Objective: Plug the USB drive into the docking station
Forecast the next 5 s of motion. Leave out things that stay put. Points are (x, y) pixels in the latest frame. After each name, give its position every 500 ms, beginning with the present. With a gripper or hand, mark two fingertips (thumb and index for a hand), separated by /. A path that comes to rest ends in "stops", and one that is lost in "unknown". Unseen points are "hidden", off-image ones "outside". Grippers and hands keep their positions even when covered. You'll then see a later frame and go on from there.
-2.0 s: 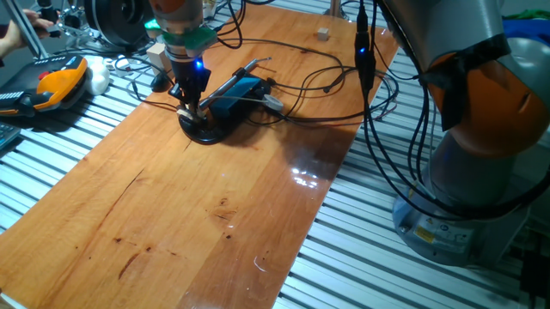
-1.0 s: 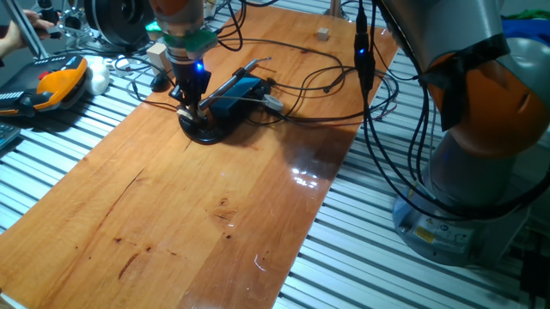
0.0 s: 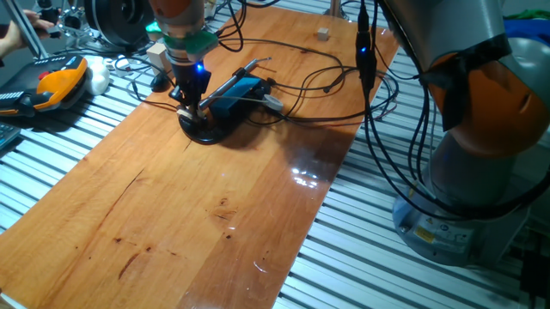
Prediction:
gripper: (192, 110)/(194, 108) (189, 111)/(197, 106) (186, 109)/(198, 99) (184, 101)/(197, 91) (184, 82)/(191, 77) (183, 64)/(183, 64) (182, 56)/(182, 56) (184, 57)/(184, 57) stops

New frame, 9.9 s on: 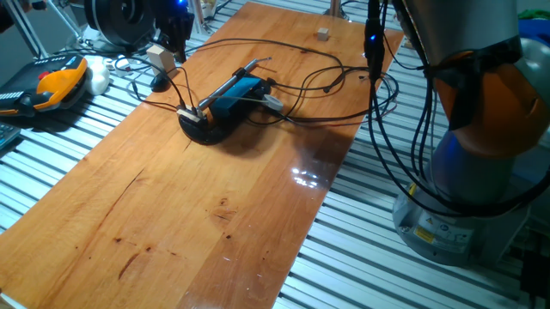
operator's hand: outside (37, 11)/(43, 3) (41, 14)/(46, 4) (45, 17)/(50, 7) (46, 18)/(51, 8) (46, 20)/(51, 8) (46, 20)/(52, 9) (46, 20)/(52, 9) (46, 20)/(52, 9) (44, 18)/(50, 7) (40, 15)/(46, 5)
gripper: (181, 59)/(181, 59) (182, 65)/(182, 65) (184, 71)/(184, 71) (185, 79)/(185, 79) (185, 81)/(185, 81) stops

